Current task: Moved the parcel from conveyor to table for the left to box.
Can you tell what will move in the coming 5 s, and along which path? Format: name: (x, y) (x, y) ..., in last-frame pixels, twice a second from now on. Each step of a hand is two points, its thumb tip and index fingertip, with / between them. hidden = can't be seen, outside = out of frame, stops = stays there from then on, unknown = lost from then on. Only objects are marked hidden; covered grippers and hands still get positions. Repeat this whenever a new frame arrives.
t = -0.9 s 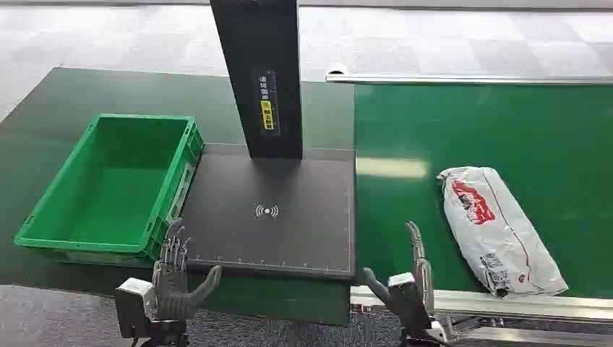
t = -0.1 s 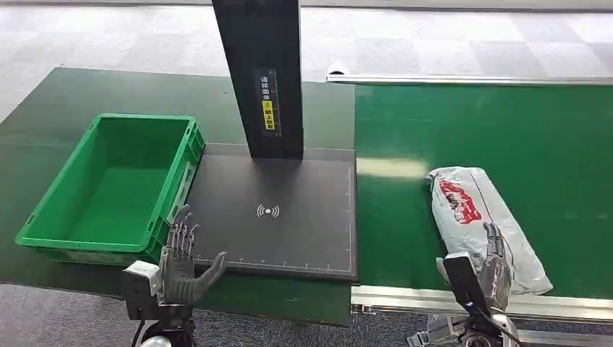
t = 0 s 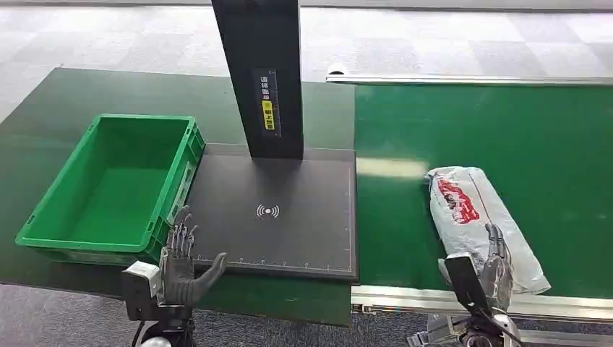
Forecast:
white plastic parcel with red print: (483, 231) (476, 230) (461, 217) (410, 164) (354, 120) (288, 129) (276, 184) (272, 217) (275, 214) (247, 198) (172, 165)
left robot hand: (224, 254)/(187, 207) (223, 256)/(186, 208) (221, 254)/(184, 206) (210, 248)/(167, 198) (200, 241)/(153, 192) (195, 234)/(147, 184) (181, 218)/(127, 167) (196, 210)/(154, 153) (243, 206)/(243, 177) (243, 198)/(258, 180) (173, 183)/(162, 150)
right robot hand: (441, 261)/(488, 225) (456, 267)/(494, 239) (458, 259)/(481, 238) (419, 219)/(441, 195) (375, 185)/(395, 160) (323, 187)/(340, 154) (300, 210)/(320, 155) (308, 214)/(337, 148) (361, 209)/(402, 151) (396, 207)/(445, 156) (402, 213)/(454, 166)

